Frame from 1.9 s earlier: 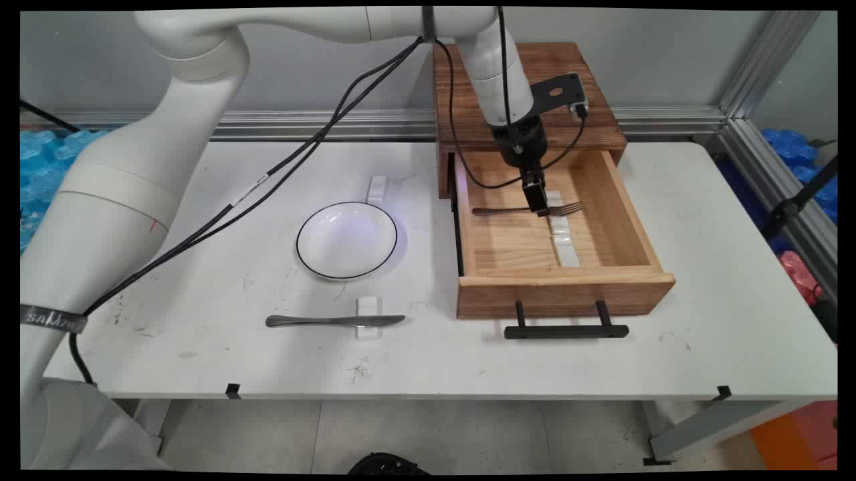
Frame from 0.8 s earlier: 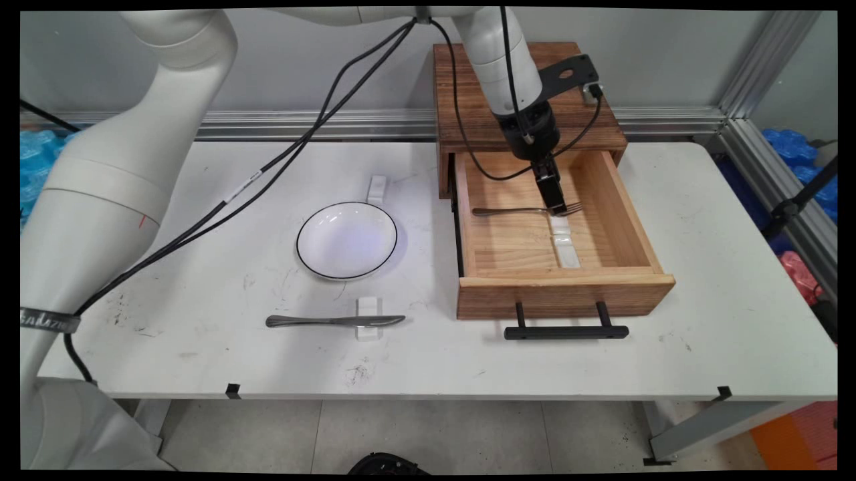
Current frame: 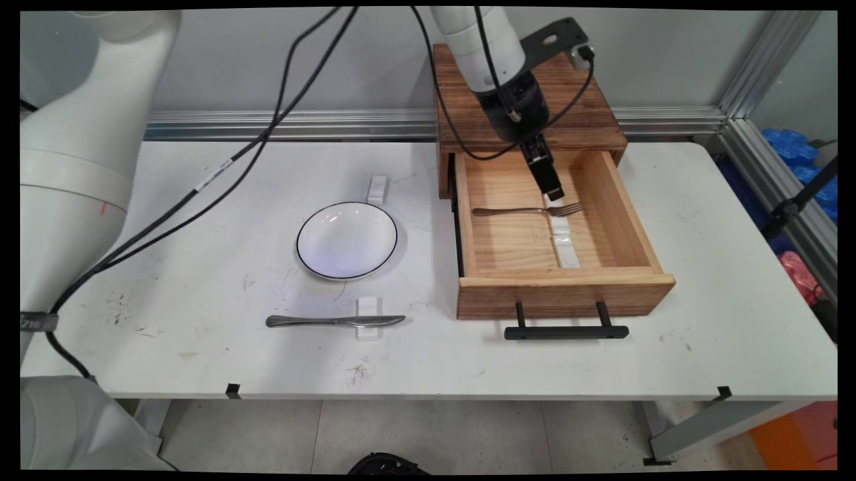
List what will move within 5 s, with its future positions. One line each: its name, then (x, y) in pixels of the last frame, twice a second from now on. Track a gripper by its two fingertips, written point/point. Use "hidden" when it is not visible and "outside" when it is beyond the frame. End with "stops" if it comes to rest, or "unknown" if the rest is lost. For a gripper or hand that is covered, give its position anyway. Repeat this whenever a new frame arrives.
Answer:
black robot gripper: (556, 196)/(548, 162) (506, 202)/(501, 165) (455, 208)/(453, 167) (402, 218)/(404, 175) (341, 247)/(351, 201) (307, 287)/(321, 237) (296, 317)/(310, 264) (299, 336)/(311, 282) (303, 341)/(315, 288) (308, 343)/(319, 290) (313, 345)/(324, 293)

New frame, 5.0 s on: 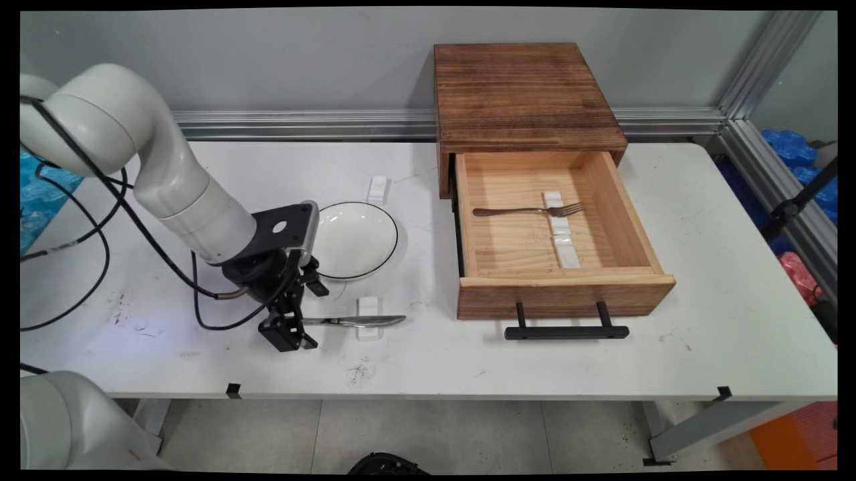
silver table knife: (336, 321) (336, 321) (337, 321) (338, 322) (338, 314) (332, 297) (330, 265) (356, 225) (411, 193) (472, 183) (523, 183)
black robot gripper: (313, 345)/(324, 293) (320, 340)/(329, 296) (331, 326)/(334, 314) (335, 324)/(337, 318) (335, 317)/(337, 310) (328, 301)/(331, 295) (326, 269)/(328, 262) (350, 230)/(352, 222) (406, 197)/(406, 189) (467, 188)/(465, 180) (517, 188)/(516, 180)

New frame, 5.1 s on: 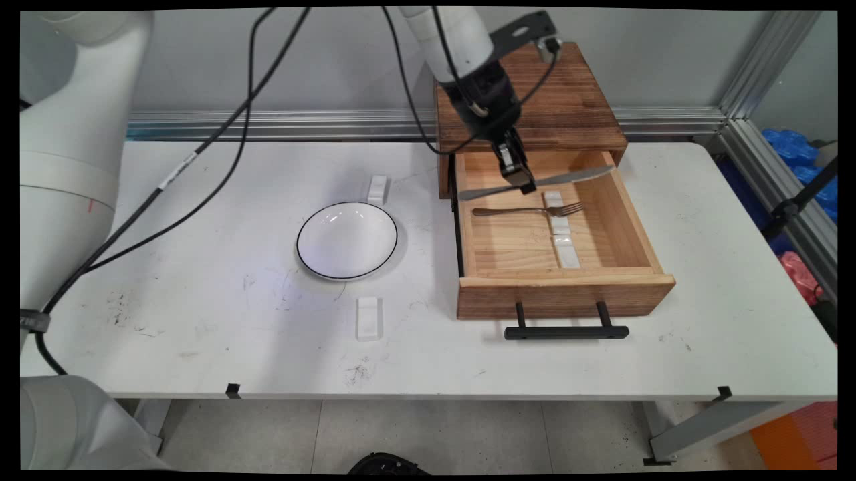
silver table knife: (536, 183) (555, 202) (561, 213) (559, 220) (558, 227) (555, 231) (552, 235) (550, 238) (548, 242) stops
black robot gripper: (530, 188)/(528, 180) (549, 207)/(547, 199) (554, 218)/(553, 210) (553, 225)/(552, 217) (552, 232)/(551, 224) (550, 237)/(548, 229) (547, 241)/(545, 233) (544, 243)/(543, 235) (543, 248)/(541, 240) stops

